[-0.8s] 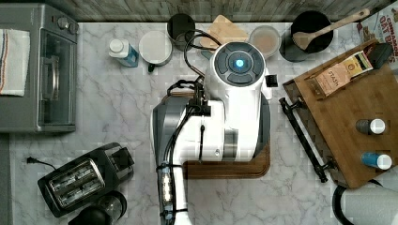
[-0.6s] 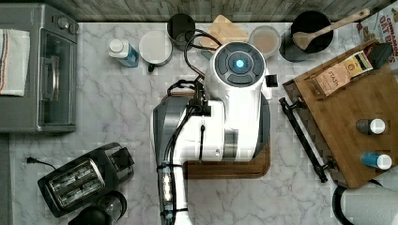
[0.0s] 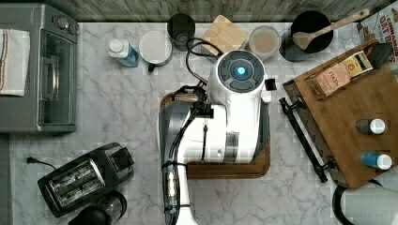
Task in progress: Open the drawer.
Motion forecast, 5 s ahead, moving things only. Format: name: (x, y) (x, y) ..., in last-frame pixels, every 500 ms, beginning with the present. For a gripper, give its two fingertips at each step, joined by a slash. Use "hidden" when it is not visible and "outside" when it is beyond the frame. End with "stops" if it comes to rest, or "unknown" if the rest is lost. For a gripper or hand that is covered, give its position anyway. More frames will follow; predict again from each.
gripper: (234, 116)/(208, 98) (231, 122)/(201, 121) (233, 131)/(206, 142) (244, 126)/(220, 143) (283, 128)/(259, 145) (312, 134)/(285, 147) (319, 124)/(291, 137) (314, 130)/(288, 142) (309, 132)/(286, 144) (306, 129)/(283, 142) (307, 135)/(285, 148)

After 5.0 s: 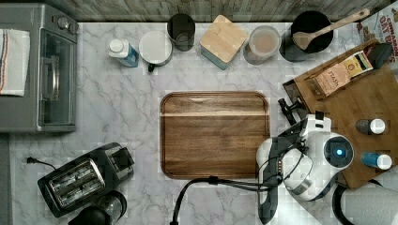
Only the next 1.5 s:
wooden drawer with black handle: (338, 117) (331, 120) (317, 129) (299, 139)
gripper: (307, 135)/(285, 148) (303, 142)/(282, 155) (285, 151)/(263, 163) (259, 162)/(234, 169)

